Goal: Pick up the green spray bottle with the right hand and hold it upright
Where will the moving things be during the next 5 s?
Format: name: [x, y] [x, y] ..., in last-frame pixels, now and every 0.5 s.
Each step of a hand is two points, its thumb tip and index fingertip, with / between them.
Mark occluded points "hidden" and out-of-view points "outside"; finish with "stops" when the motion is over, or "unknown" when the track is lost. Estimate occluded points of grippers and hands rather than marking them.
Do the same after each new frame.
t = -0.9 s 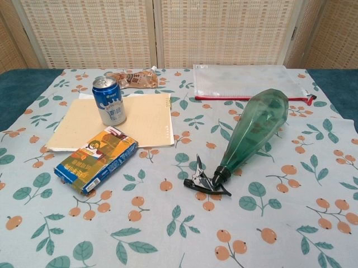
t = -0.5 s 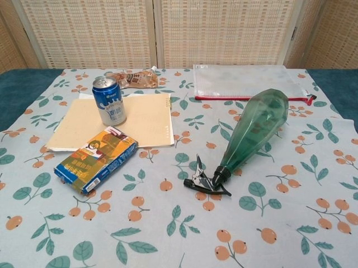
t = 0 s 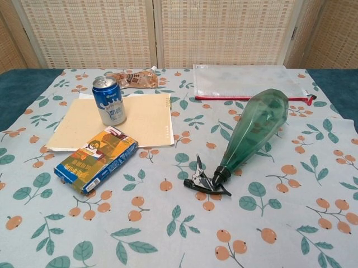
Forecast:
green spray bottle: [249, 138] [249, 138] [249, 138] [249, 138] [249, 138] [249, 138] [249, 138] [249, 138] [239, 129] [219, 86] [225, 61]
silver five-fingered robot hand: outside [239, 102]/[210, 69] [247, 132]/[210, 110] [270, 150]/[236, 129] [266, 162]/[235, 142] [259, 164]/[225, 142] [256, 167]/[225, 146] [250, 167]/[229, 146] [237, 153]/[222, 131] [216, 101]/[221, 72] [220, 55]/[241, 34]

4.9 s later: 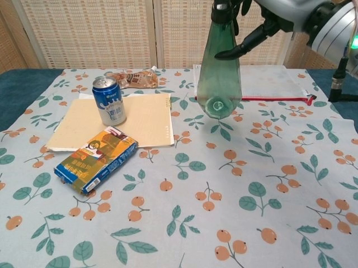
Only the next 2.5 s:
green spray bottle: [220, 60] [241, 66] [248, 74] [250, 79] stops
silver five-fingered robot hand: [216, 56]/[237, 34] [236, 47]/[260, 34] [243, 56]/[267, 43] [245, 62]/[269, 50] [246, 68]/[268, 54] [252, 78]/[270, 58]

